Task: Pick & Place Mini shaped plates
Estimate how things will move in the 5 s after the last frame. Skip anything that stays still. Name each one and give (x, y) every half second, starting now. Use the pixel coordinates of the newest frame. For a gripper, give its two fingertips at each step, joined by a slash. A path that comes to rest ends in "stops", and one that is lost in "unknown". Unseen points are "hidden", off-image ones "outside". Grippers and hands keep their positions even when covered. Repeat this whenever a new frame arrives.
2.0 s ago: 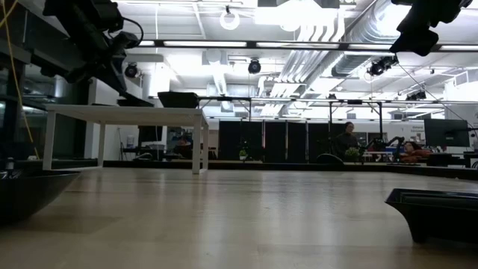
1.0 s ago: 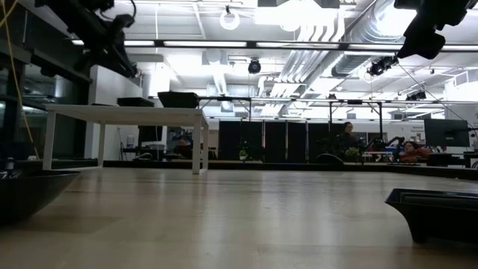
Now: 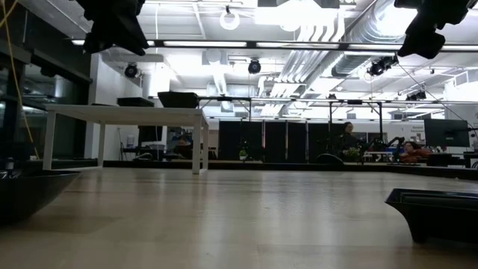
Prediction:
black leaf-shaped mini plate: (13, 194) (13, 194) (13, 194) (13, 194) (13, 194) (13, 194) (13, 194) (13, 195) (14, 193) (36, 163) (92, 74)
robot's left gripper: (144, 53)/(147, 47) (118, 61)/(122, 54) (65, 81)/(73, 71) (17, 117)/(25, 108) outside/(4, 140) outside outside outside outside (17, 138)/(17, 138) (95, 49)/(95, 49)
robot's right gripper: (406, 37)/(399, 56) (410, 34)/(402, 55) (411, 33)/(402, 54) (417, 36)/(408, 57) (420, 38)/(410, 58) stops

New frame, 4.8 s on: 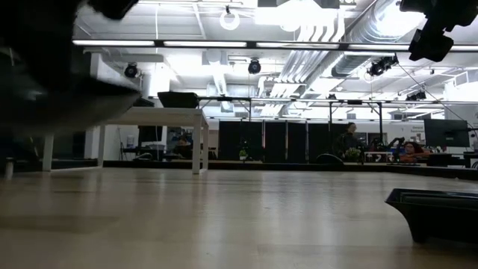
black leaf-shaped mini plate: (63, 103) (134, 31) (134, 22) (126, 41) (128, 61) (130, 76) (125, 83) (120, 88) (115, 92) (110, 95) (106, 97)
robot's left gripper: (59, 85)/(59, 85) (129, 25)/(129, 25) (132, 17)/(132, 17) (123, 31)/(123, 31) (120, 48)/(120, 48) (114, 67)/(114, 67) (114, 73)/(114, 73) (107, 72)/(107, 72) (99, 87)/(99, 87) (92, 88)/(92, 88) (88, 91)/(88, 91)
robot's right gripper: (420, 40)/(411, 60) (420, 40)/(411, 60) (420, 40)/(411, 60) (415, 45)/(408, 63) (405, 52)/(404, 68) (400, 51)/(400, 67) (398, 50)/(398, 66) (397, 50)/(399, 66) (394, 52)/(399, 68) stops

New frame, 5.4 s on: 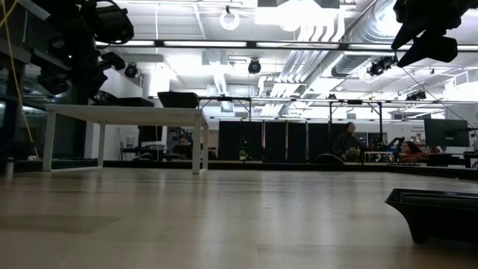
robot's left gripper: (92, 94)/(92, 94) (93, 96)/(94, 95) (95, 97)/(96, 97) (94, 97)/(96, 96) (93, 96)/(96, 95) (90, 101)/(105, 96) (102, 101)/(117, 94) (105, 102)/(119, 95) (98, 83)/(114, 78) (88, 78)/(104, 76) (91, 84)/(92, 84)
robot's right gripper: (392, 51)/(398, 67) (392, 51)/(398, 67) (393, 51)/(398, 67) (393, 51)/(398, 67) (393, 51)/(398, 67) (393, 51)/(398, 67) (393, 51)/(398, 67) (394, 50)/(398, 67) (389, 47)/(393, 63) (376, 41)/(380, 58) (373, 48)/(377, 64)

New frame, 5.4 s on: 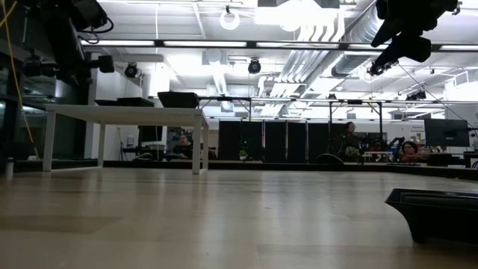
black leaf-shaped mini plate: (109, 105) (112, 105) (114, 105) (118, 105) stops
robot's left gripper: (82, 90)/(83, 90) (82, 94)/(82, 94) (93, 103)/(93, 103) (101, 101)/(101, 101) (105, 92)/(105, 92) (126, 62)/(126, 62) (124, 20)/(124, 20) outside (116, 1)/(116, 1) (131, 52)/(133, 50) (160, 72)/(165, 70)
robot's right gripper: (372, 48)/(376, 64) (367, 45)/(371, 61) (367, 44)/(371, 61) (367, 44)/(371, 61) (364, 43)/(368, 59) (321, 32)/(323, 52) (266, 9)/(267, 27) (199, 29)/(205, 44) (173, 40)/(179, 55) (202, 50)/(205, 62) (243, 30)/(244, 40)

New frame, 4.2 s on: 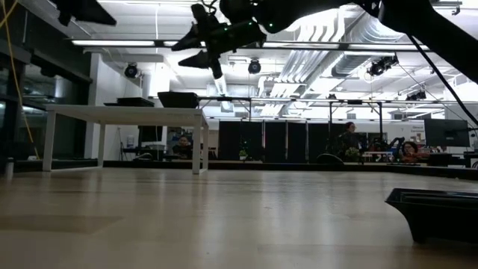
robot's left gripper: (117, 23)/(117, 23) (136, 67)/(141, 64) (166, 75)/(171, 75) (150, 92)/(155, 95) (141, 94)/(146, 98) (141, 95)/(147, 99) (139, 94)/(146, 98) (137, 99)/(144, 104) stops
robot's right gripper: (174, 46)/(180, 60) (222, 41)/(224, 52) (257, 26)/(257, 36) (274, 26)/(274, 35) stops

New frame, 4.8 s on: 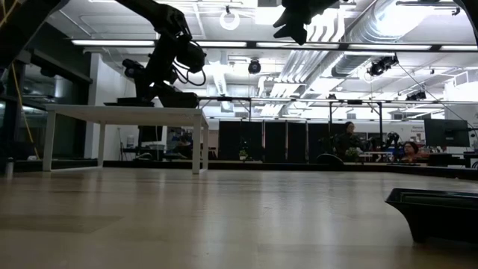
robot's left gripper: (137, 102)/(141, 105) (134, 107)/(138, 110) (136, 105)/(140, 107) (136, 104)/(139, 107) (137, 106)/(137, 106) (134, 104)/(134, 104) (137, 104)/(137, 104) (137, 98)/(137, 98) (136, 94)/(136, 94) (136, 97)/(136, 97) (135, 98)/(135, 98)

